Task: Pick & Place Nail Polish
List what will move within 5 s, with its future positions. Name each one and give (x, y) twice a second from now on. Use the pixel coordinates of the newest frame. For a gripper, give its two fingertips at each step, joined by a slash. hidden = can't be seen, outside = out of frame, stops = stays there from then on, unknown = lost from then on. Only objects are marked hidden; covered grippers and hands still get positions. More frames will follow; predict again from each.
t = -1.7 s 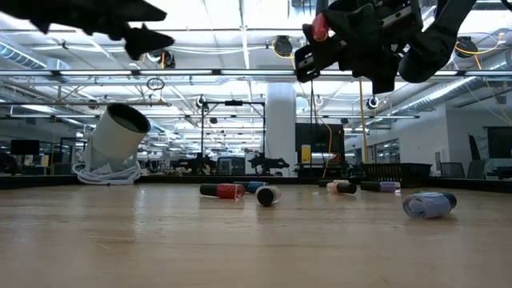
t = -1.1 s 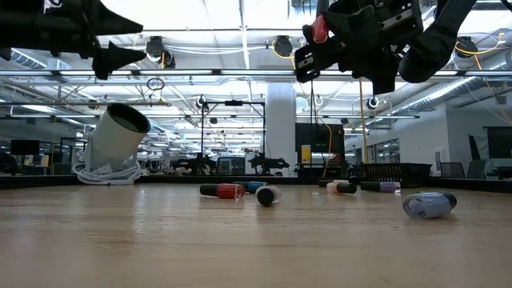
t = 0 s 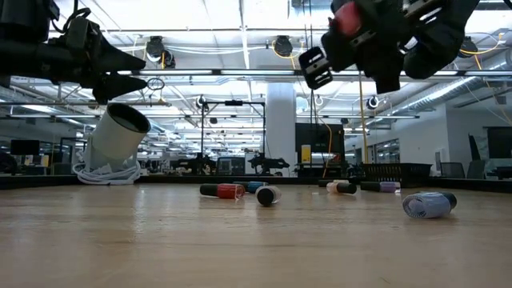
coral pink nail polish bottle: (346, 12) (326, 91) (312, 133) (307, 120) (302, 107) (305, 137) (314, 139) (318, 128) (316, 94) (334, 32) (344, 57)
robot's right gripper: (349, 2)/(332, 15) (323, 52)/(312, 66) (315, 151)/(314, 150) (314, 147)/(314, 142) (306, 123)/(302, 128) (308, 146)/(308, 145) (316, 146)/(315, 145) (320, 133)/(316, 137) (314, 122)/(313, 121) (327, 39)/(321, 48) (335, 32)/(328, 42)

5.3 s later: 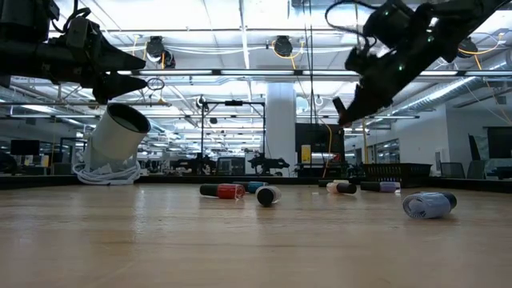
coral pink nail polish bottle: (343, 113) (380, 134) hidden hidden hidden hidden hidden hidden hidden hidden hidden
robot's left gripper: (150, 85)/(148, 67) (150, 85)/(148, 67) (150, 85)/(148, 67) (150, 85)/(148, 67) (150, 85)/(148, 67) (150, 85)/(148, 67) (151, 73)/(148, 51) (151, 80)/(149, 55) (165, 105)/(154, 80) (221, 146)/(209, 148) (217, 188)/(204, 197)
robot's right gripper: (343, 120)/(343, 121) (384, 141)/(389, 139) (397, 146)/(404, 143) (397, 146)/(404, 144) (379, 152)/(385, 152) (342, 102)/(340, 110) (366, 17)/(350, 31) stops

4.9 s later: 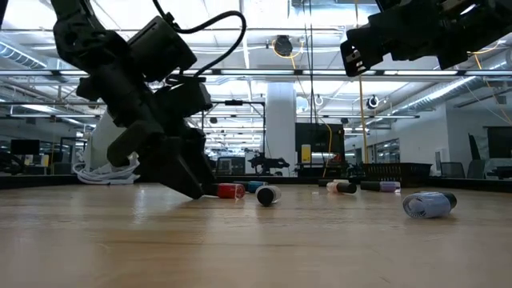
red nail polish bottle: (222, 190) (222, 190) (222, 190) (231, 190) (247, 190) (247, 190) (246, 189) (224, 143) (203, 84) hidden hidden
robot's left gripper: (217, 188)/(203, 197) (217, 191)/(200, 197) (217, 189)/(209, 191) (209, 194)/(206, 194) (220, 216)/(219, 214) (224, 213)/(223, 214) (218, 215)/(218, 216) (216, 145)/(216, 147) (196, 86)/(196, 87) outside outside
robot's right gripper: (364, 19)/(348, 32) (363, 19)/(348, 31) (364, 19)/(348, 32) (364, 19)/(348, 32) (364, 19)/(348, 32) (364, 19)/(348, 32) (363, 19)/(348, 32) (333, 58)/(328, 68) (331, 65)/(327, 74) stops

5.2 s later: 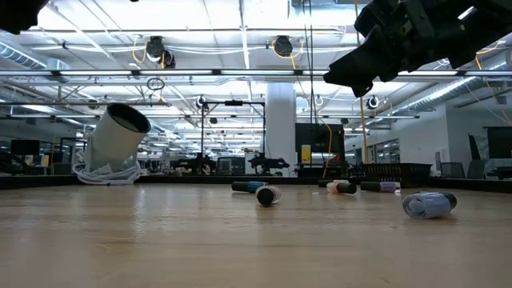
red nail polish bottle: hidden hidden (147, 161) (168, 135) (202, 92) (230, 57) (234, 51) (243, 43) (257, 55) (260, 52) (259, 49)
robot's left gripper: outside outside (130, 117)/(128, 114) (149, 162)/(147, 164) (209, 80)/(208, 83) (220, 56)/(220, 59) (224, 47)/(224, 50) (233, 41)/(233, 45) (248, 58)/(248, 62) (250, 46)/(250, 50) (249, 47)/(250, 50)
robot's right gripper: (332, 67)/(327, 75) (332, 67)/(327, 75) (332, 67)/(327, 75) (327, 73)/(325, 83) (294, 90)/(294, 99) (278, 68)/(278, 88) (263, 41)/(260, 67) (251, 25)/(247, 53) (250, 28)/(247, 56) (250, 36)/(248, 59) (250, 38)/(248, 58)

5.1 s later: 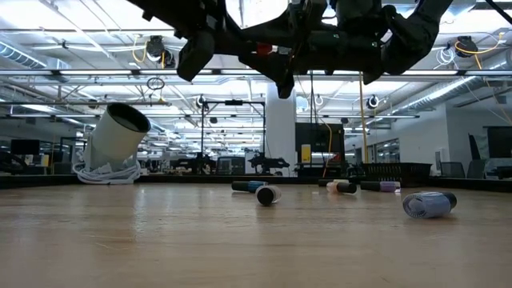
red nail polish bottle: (259, 49) (258, 50) (258, 50) (258, 50) (257, 61) (271, 74) (326, 98) hidden hidden hidden hidden
robot's left gripper: (249, 46)/(250, 49) (248, 47)/(249, 50) (250, 47)/(251, 50) (250, 46)/(250, 51) (243, 37)/(254, 43) (208, 28)/(208, 14) (175, 54)/(169, 33) (170, 76)/(169, 57) stops
robot's right gripper: (250, 38)/(248, 58) (250, 38)/(248, 58) (249, 42)/(248, 55) (249, 45)/(249, 51) (250, 53)/(250, 58) (262, 75)/(263, 79) (317, 97)/(319, 99) (377, 138)/(380, 138) (399, 150)/(404, 149) (395, 145)/(402, 145) (369, 133)/(377, 136)

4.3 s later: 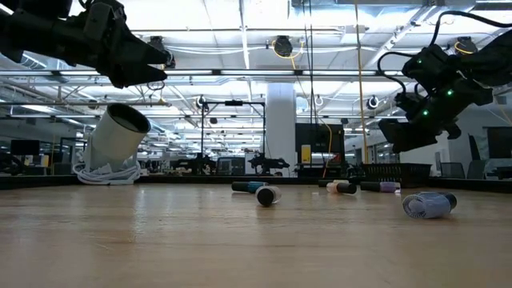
teal nail polish bottle: (250, 187) (250, 187) (250, 187) (250, 187) (250, 187) (250, 187) (250, 187) (251, 187) (256, 187) (261, 164) (264, 126)
robot's left gripper: (170, 76)/(170, 59) (170, 76)/(170, 59) (169, 78)/(170, 56) (176, 75)/(176, 47) (220, 42)/(218, 12) (247, 143)/(251, 143) (243, 186)/(243, 194) (239, 194)/(236, 199) (236, 198)/(237, 199) (239, 192)/(239, 193) (253, 127)/(253, 130)
robot's right gripper: (398, 147)/(403, 146) (388, 144)/(398, 143) (351, 106)/(353, 114) (358, 72)/(351, 84) (357, 70)/(350, 81) (357, 70)/(350, 81) (357, 70)/(350, 81) (357, 69)/(350, 80) (357, 69)/(350, 80) (355, 70)/(349, 82) (345, 94)/(344, 105)

